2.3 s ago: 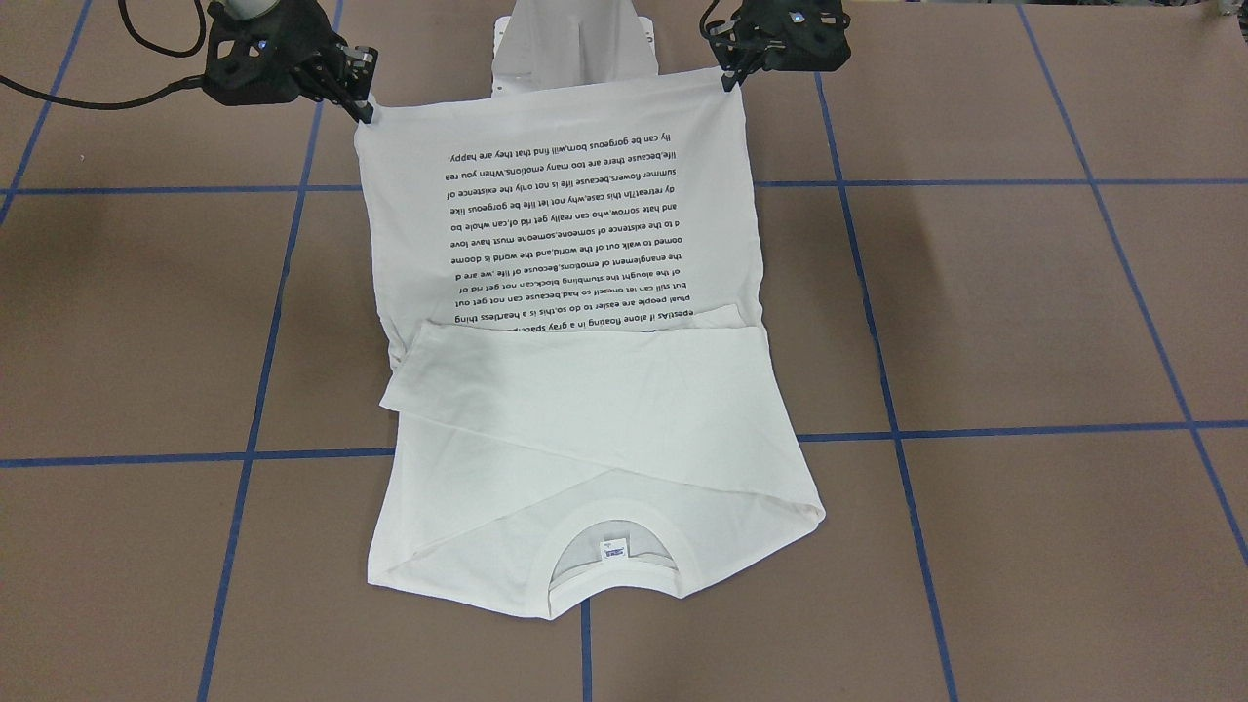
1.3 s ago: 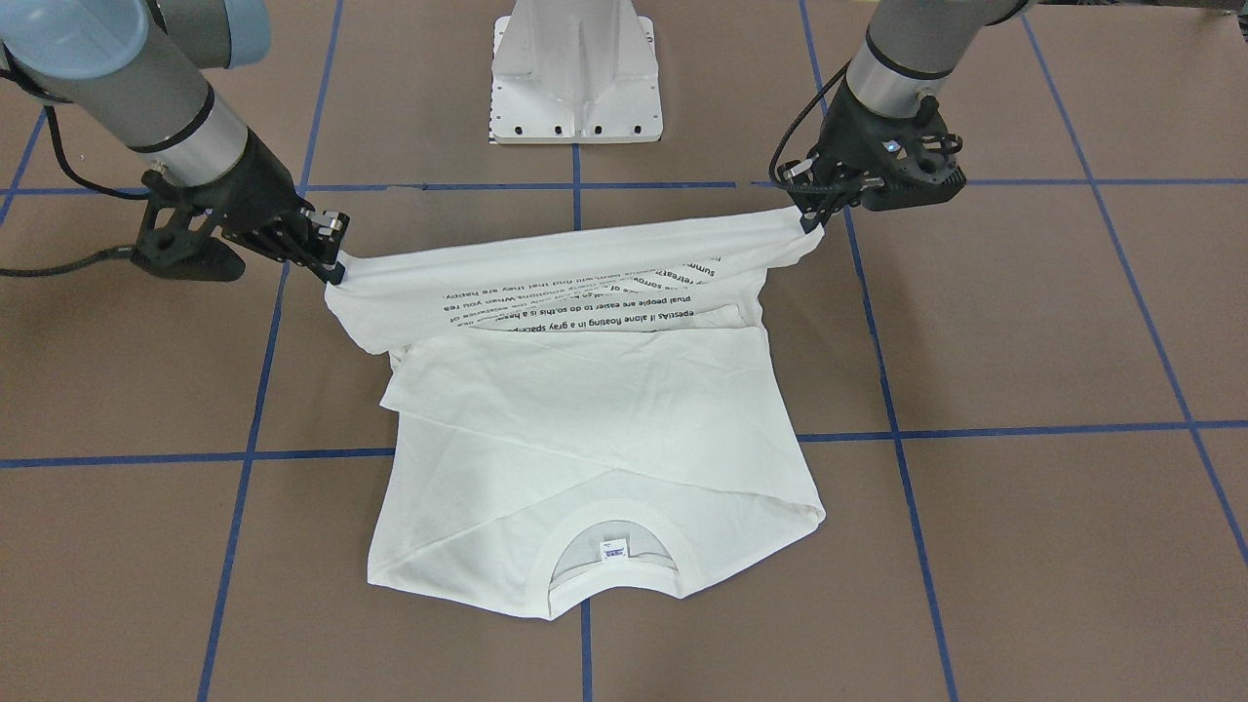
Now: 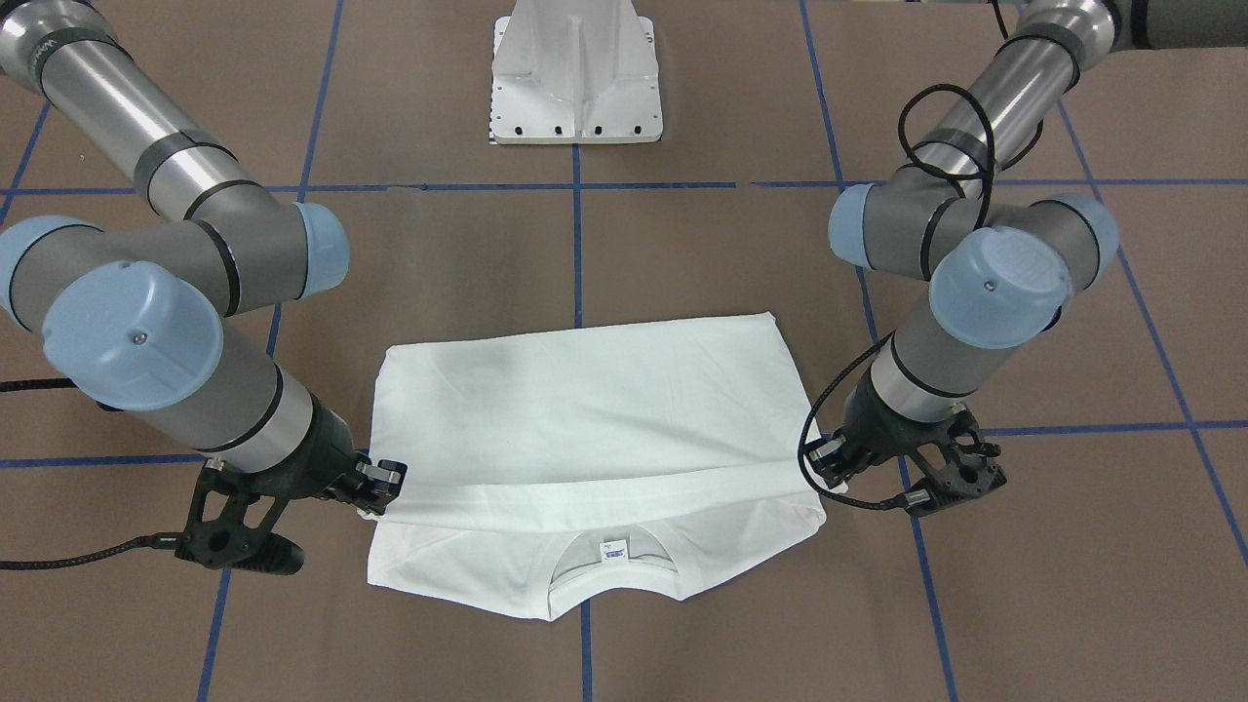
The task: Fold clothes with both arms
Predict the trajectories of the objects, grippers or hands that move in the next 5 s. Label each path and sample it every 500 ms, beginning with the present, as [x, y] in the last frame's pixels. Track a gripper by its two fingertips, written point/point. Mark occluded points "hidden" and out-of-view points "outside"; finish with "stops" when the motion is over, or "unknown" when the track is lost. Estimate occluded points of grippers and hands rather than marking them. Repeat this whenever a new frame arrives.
white T-shirt: [593, 458] [596, 462] [599, 466] [601, 468] [601, 468] [601, 468] [601, 468] [601, 468] [601, 468] [534, 435] [470, 368]
robot's left gripper: [831, 480]/[829, 481] [839, 511]/[837, 511] [833, 518]/[831, 519] [837, 515]/[820, 520] [870, 502]/[802, 525] [878, 486]/[810, 507] [877, 479]/[809, 501] [885, 478]/[817, 501] [888, 479]/[819, 502] [889, 480]/[820, 502] [878, 473]/[808, 493]
robot's right gripper: [381, 502]/[378, 502] [378, 532]/[375, 532] [388, 534]/[385, 534] [414, 522]/[404, 522] [440, 506]/[370, 508] [446, 392]/[376, 399] [441, 355]/[376, 359] [434, 361]/[383, 364] [416, 363]/[408, 364] [357, 329]/[354, 329] [323, 223]/[321, 224]

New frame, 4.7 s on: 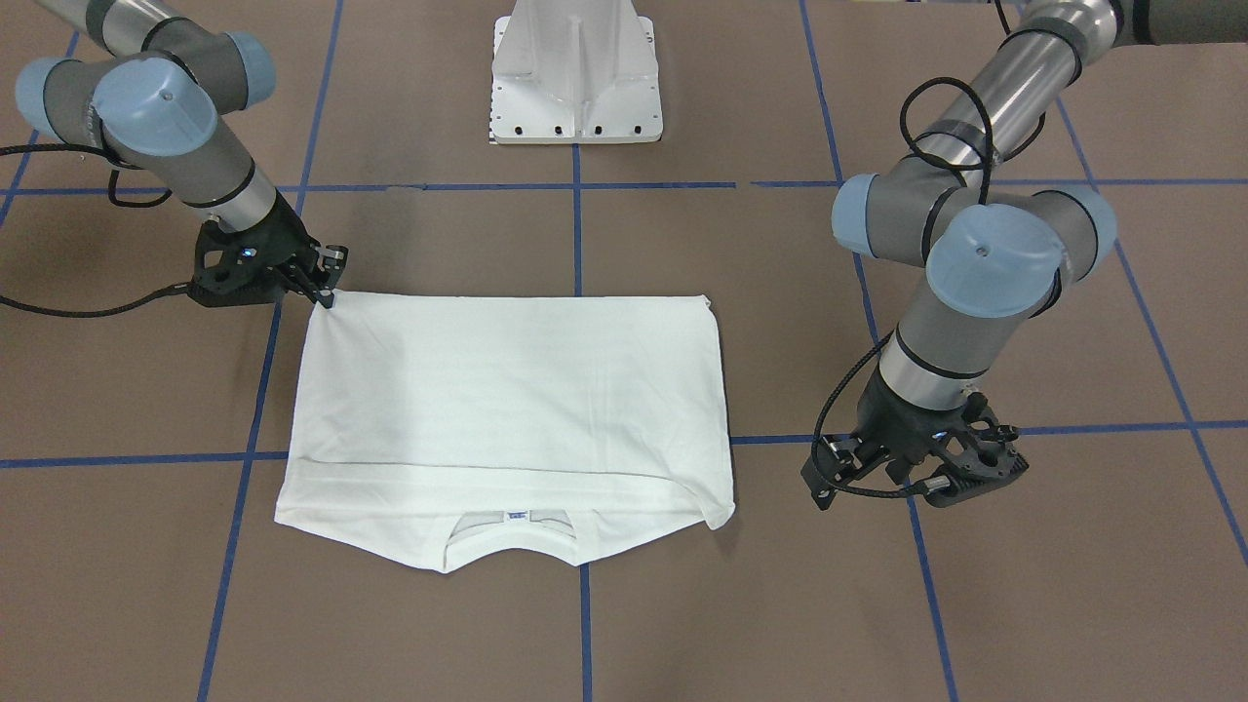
white T-shirt: [509, 423] [454, 343] [443, 316] [438, 296] [434, 276] [433, 271] [440, 277] [452, 286] [468, 302] [525, 371] [539, 405]
robot's left gripper: [889, 480]/[820, 502] [867, 465]/[797, 483] [855, 445]/[786, 460] [759, 381]/[692, 386] [663, 288]/[604, 296] [631, 247]/[577, 259] [631, 263]/[588, 275] [621, 287]/[613, 289] [654, 343]/[652, 344] [677, 472]/[675, 473] [667, 558]/[665, 558]
robot's right gripper: [332, 304]/[329, 305] [333, 184]/[330, 185] [376, 95]/[371, 96] [409, 133]/[366, 143] [349, 215]/[282, 227] [333, 227]/[265, 240] [335, 228]/[266, 241] [334, 233]/[266, 245] [332, 242]/[264, 253] [325, 263]/[256, 271] [323, 282]/[254, 288]

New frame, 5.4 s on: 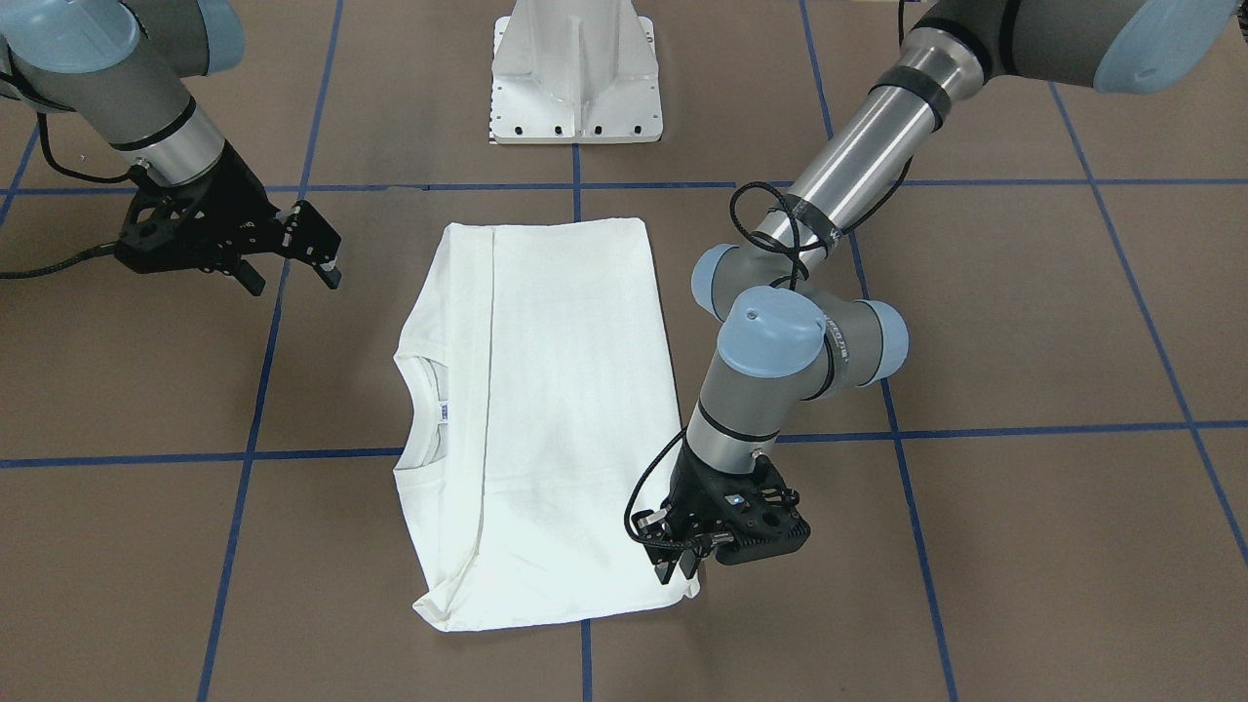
white T-shirt: [548, 429] [548, 429] [548, 429] [548, 429] [548, 429] [545, 430] [539, 432] [533, 435] [532, 435] [492, 441] [478, 443]
robot's left gripper: [681, 575]/[664, 579] [726, 554]/[657, 567] [783, 441]/[713, 448] [774, 376]/[706, 378] [768, 371]/[700, 372] [757, 367]/[689, 367] [750, 364]/[682, 364] [741, 361]/[673, 360] [719, 352]/[651, 351] [708, 347]/[640, 346] [708, 347]/[641, 346]
robot's right gripper: [334, 285]/[264, 292] [372, 302]/[296, 307] [458, 330]/[382, 335] [496, 340]/[426, 344] [494, 350]/[427, 354] [487, 353]/[420, 358] [467, 361]/[399, 364] [442, 370]/[372, 375] [409, 384]/[337, 390] [328, 407]/[251, 417] [328, 402]/[248, 416]

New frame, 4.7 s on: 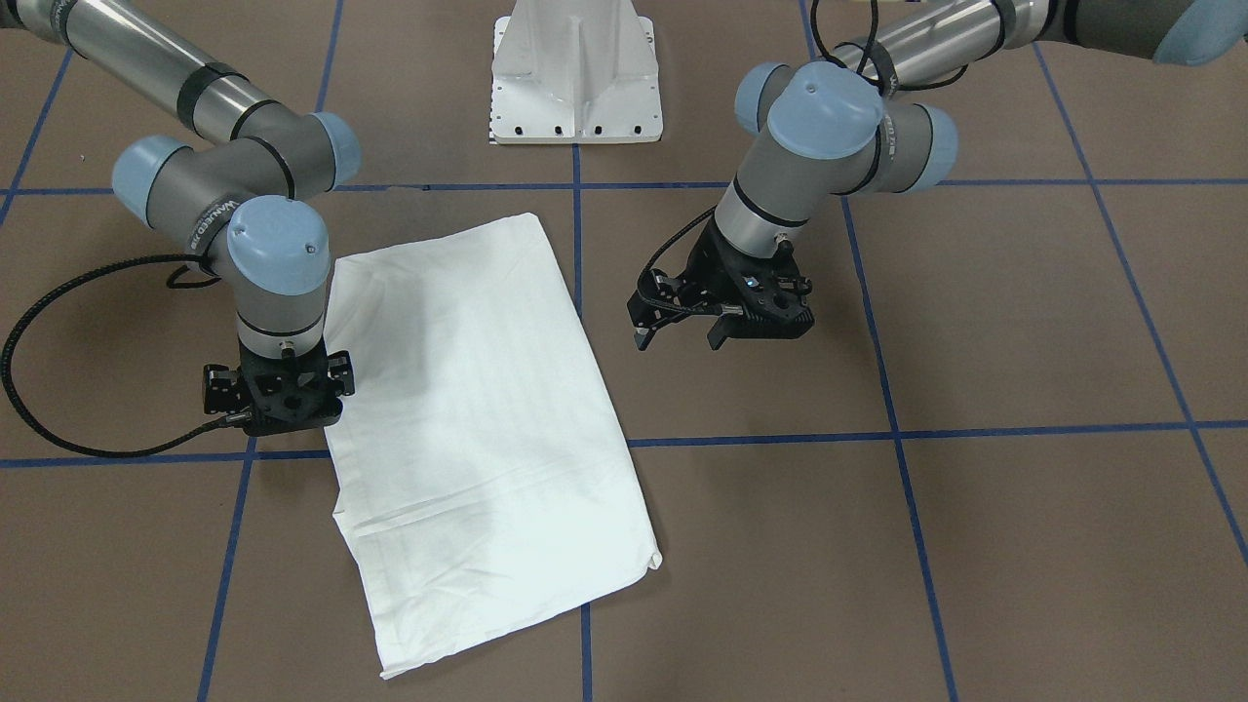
robot's left gripper: [708, 347]/[640, 346] [708, 347]/[641, 346] [708, 347]/[640, 346] [707, 346]/[639, 346] [701, 342]/[634, 341] [668, 298]/[604, 300] [603, 209]/[547, 219] [572, 219]/[518, 234] [556, 222]/[508, 236] [542, 221]/[505, 231] [521, 227]/[512, 229]
robot's right gripper: [320, 409]/[241, 421] [333, 399]/[253, 413] [360, 379]/[285, 394] [338, 360]/[263, 373] [289, 331]/[213, 343] [304, 302]/[228, 317] [334, 272]/[258, 288] [359, 256]/[284, 274] stops

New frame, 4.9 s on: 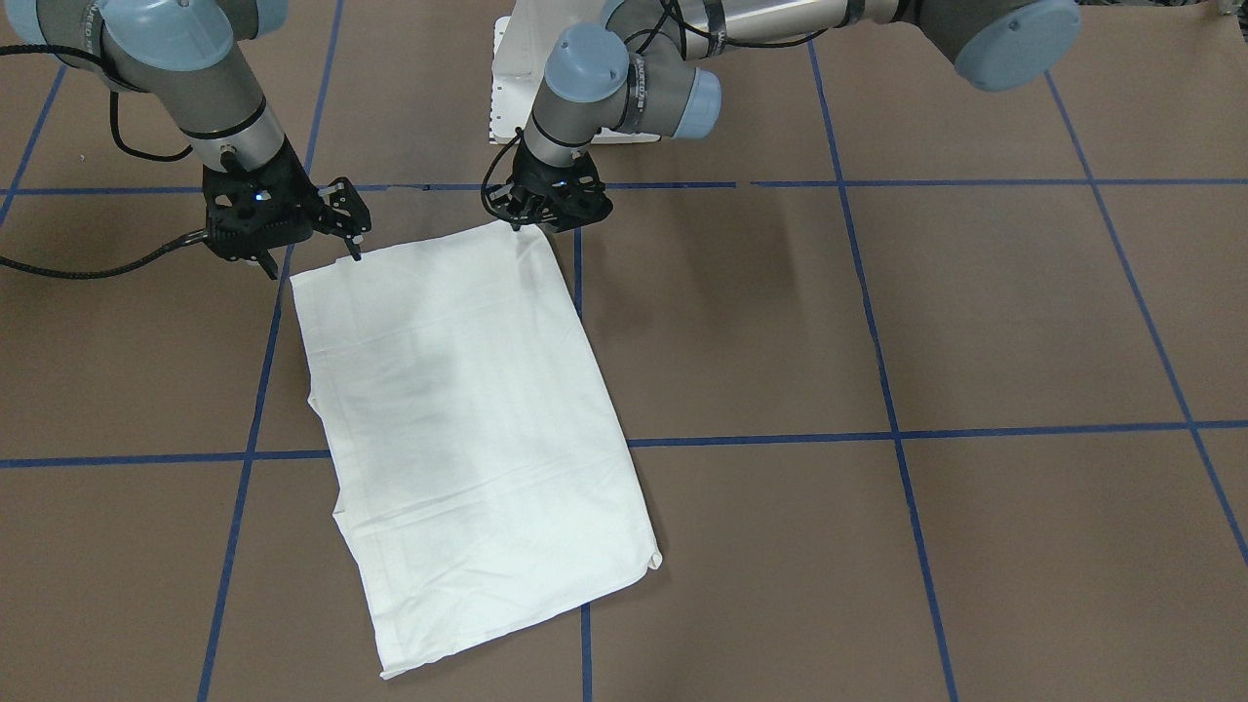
robot's left gripper: [522, 225]/[511, 228] [525, 231]/[509, 235] [534, 232]/[509, 239] [529, 233]/[513, 237] [540, 231]/[538, 231] [576, 221]/[574, 221] stops
robot's right gripper: [355, 258]/[280, 275] [354, 259]/[278, 276] [354, 260]/[279, 277] [354, 260]/[278, 277] [365, 258]/[290, 271] [432, 227]/[364, 230] [468, 230]/[408, 216] [455, 252]/[400, 229] [445, 250]/[391, 226] stops

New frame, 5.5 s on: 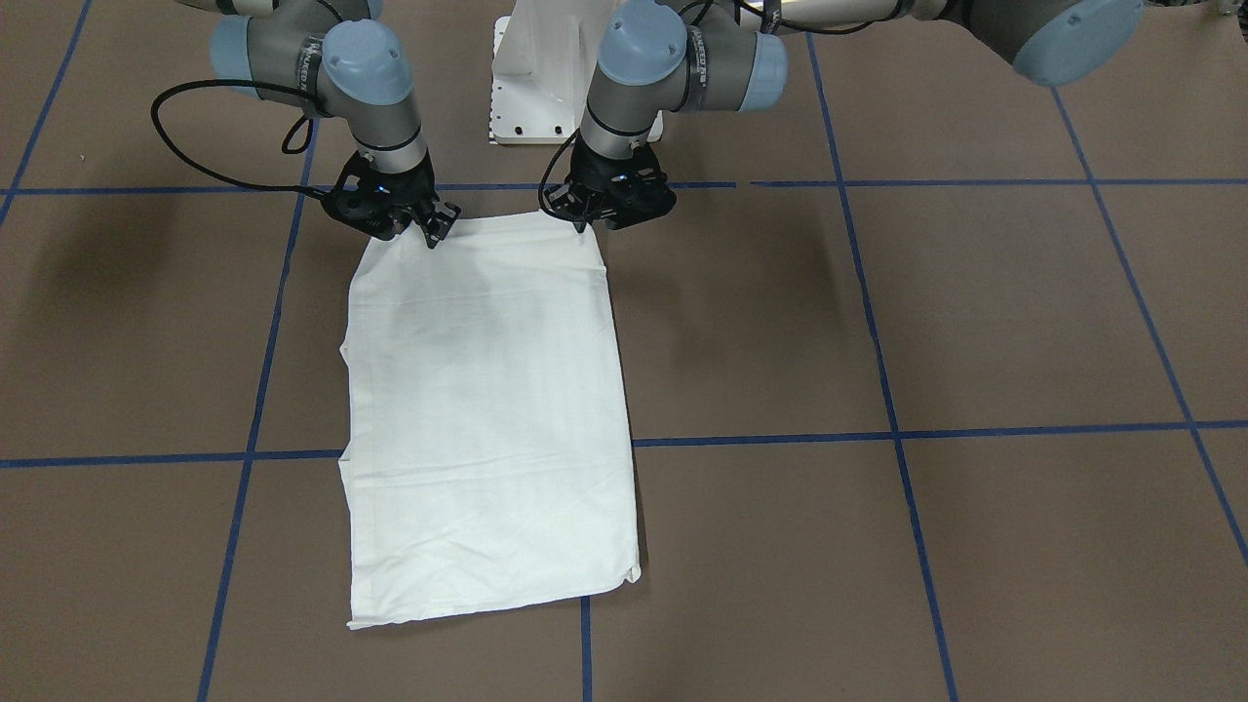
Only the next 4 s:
white T-shirt: [487, 421] [484, 418] [496, 376] [509, 329] [520, 293] [524, 286] [523, 321] [522, 346] [521, 364]
robot's left gripper: [579, 229]/[578, 229] [580, 228]/[578, 229] [586, 214]/[584, 215] [605, 147]/[603, 147] [615, 94]/[613, 94] [622, 120]/[620, 121] [628, 208]/[626, 208] [630, 276]/[628, 277] [634, 331]/[632, 331]
robot's right gripper: [434, 245]/[408, 233] [426, 240]/[421, 238] [439, 228]/[433, 225] [468, 167]/[463, 166] [485, 112]/[479, 111] [480, 134]/[475, 133] [475, 206]/[469, 204] [467, 282]/[461, 280] [470, 340]/[464, 338]

